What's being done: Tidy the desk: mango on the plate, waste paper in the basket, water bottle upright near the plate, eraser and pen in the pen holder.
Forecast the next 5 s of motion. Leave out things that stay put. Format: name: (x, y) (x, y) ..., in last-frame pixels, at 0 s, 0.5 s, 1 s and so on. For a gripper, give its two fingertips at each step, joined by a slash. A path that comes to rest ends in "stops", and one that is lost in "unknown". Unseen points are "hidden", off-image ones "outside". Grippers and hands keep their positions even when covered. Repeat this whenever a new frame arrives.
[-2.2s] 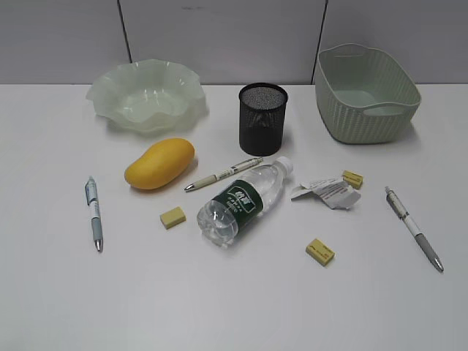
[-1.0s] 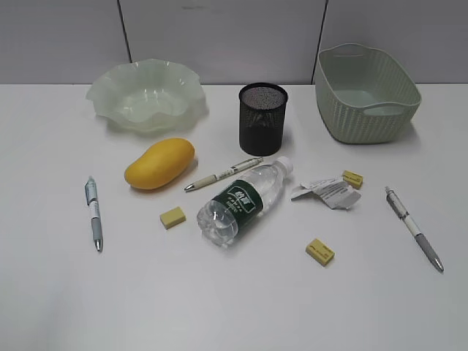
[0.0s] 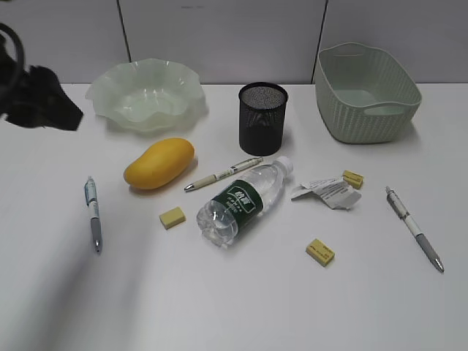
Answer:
yellow mango: (159, 163) (159, 163) (159, 163) (159, 163) (152, 142) (141, 107) (130, 71) (134, 71) (145, 93) stops
robot's left gripper: (34, 109)/(74, 121) (99, 143)/(134, 159) (124, 147)/(154, 163) (138, 167)/(166, 184) (143, 166)/(167, 181) (133, 120)/(160, 136) (106, 53)/(138, 59) (115, 83)/(148, 85) (114, 72)/(147, 73) (121, 70)/(148, 71) (84, 60)/(113, 61)

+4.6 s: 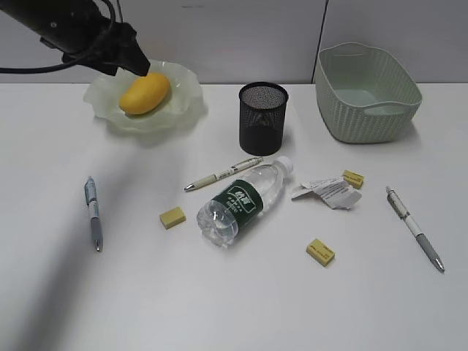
crumpled white paper: (328, 193) (328, 193) (328, 193) (328, 193) (329, 193) (329, 192) (342, 134) (355, 73) (366, 60) (371, 63) hidden
robot's left gripper: (117, 69)/(144, 70) (60, 59)/(90, 61) outside outside stops
robot's right gripper: outside outside outside (367, 154)/(403, 143) (332, 182)/(363, 172) (326, 191)/(350, 180) (338, 175)/(339, 175) (360, 100)/(361, 100) (394, 54)/(395, 54) (367, 82)/(381, 80) (364, 57)/(398, 52)

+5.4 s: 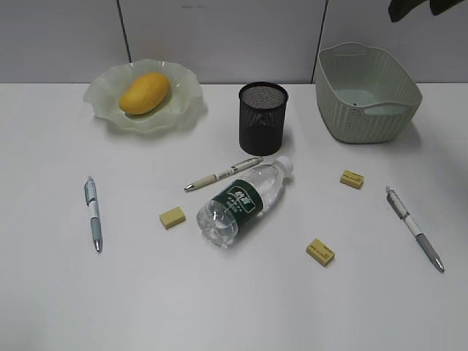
clear water bottle with green label: (244, 201) (244, 201) (244, 201) (244, 201) (244, 201) (242, 198) (238, 194) (233, 191) (221, 173) (192, 132) (163, 91)
robot's left gripper: outside outside (82, 139)/(113, 160) (192, 149)/(222, 172) (219, 173)/(246, 199) (230, 173)/(258, 198) (227, 183)/(254, 204) (224, 181)/(252, 200) (223, 185)/(246, 201) (218, 139)/(245, 155) (158, 89)/(189, 101)
robot's right gripper: (395, 14)/(431, 9) (454, 68)/outside outside outside stops

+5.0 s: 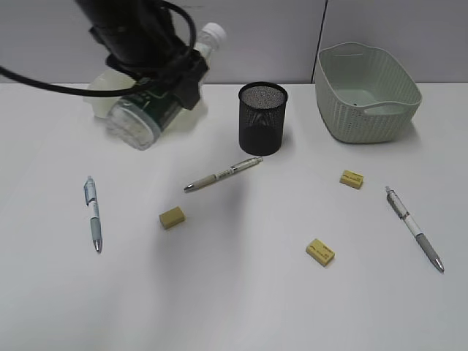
clear water bottle with green label: (163, 91) (52, 75) (22, 82) (30, 99) (50, 117) (55, 130) (53, 134) (51, 138) stops
robot's left gripper: (158, 89)/(189, 101) (25, 70)/(63, 75) outside/(26, 57) (18, 98)/(52, 96) (46, 126)/(77, 124) (46, 126)/(78, 124) (43, 132)/(84, 130) (24, 149)/(67, 148) (17, 162)/(62, 163) outside/(31, 160) outside

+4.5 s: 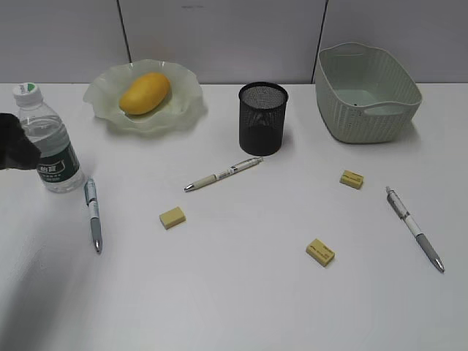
white pen with grey grip: (415, 229) (415, 229) (415, 229) (415, 229) (415, 229) (415, 229) (415, 229) (412, 230) (407, 212) (364, 108) (302, 17)
robot's left gripper: outside/(28, 161) outside outside stops
robot's right gripper: outside outside outside outside/(341, 92) (449, 196)/outside (424, 214)/(456, 206) (400, 222)/(428, 216) (396, 222)/(416, 217) (403, 218)/(412, 216) (344, 84)/(353, 82) outside

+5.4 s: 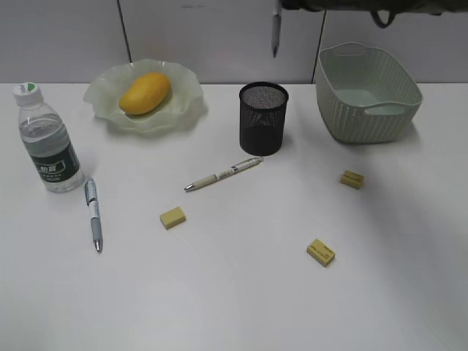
white pen with grey grip: (277, 12) (265, 55) (260, 94) (258, 108) stops
robot's left gripper: outside outside outside outside outside outside outside outside outside (38, 160)/(74, 156) (71, 184)/(104, 180)
robot's right gripper: outside (262, 47)/(270, 46) (252, 65)/(276, 61) (258, 85)/(287, 77) (316, 128)/(344, 115) (388, 82)/(424, 67) outside outside stops

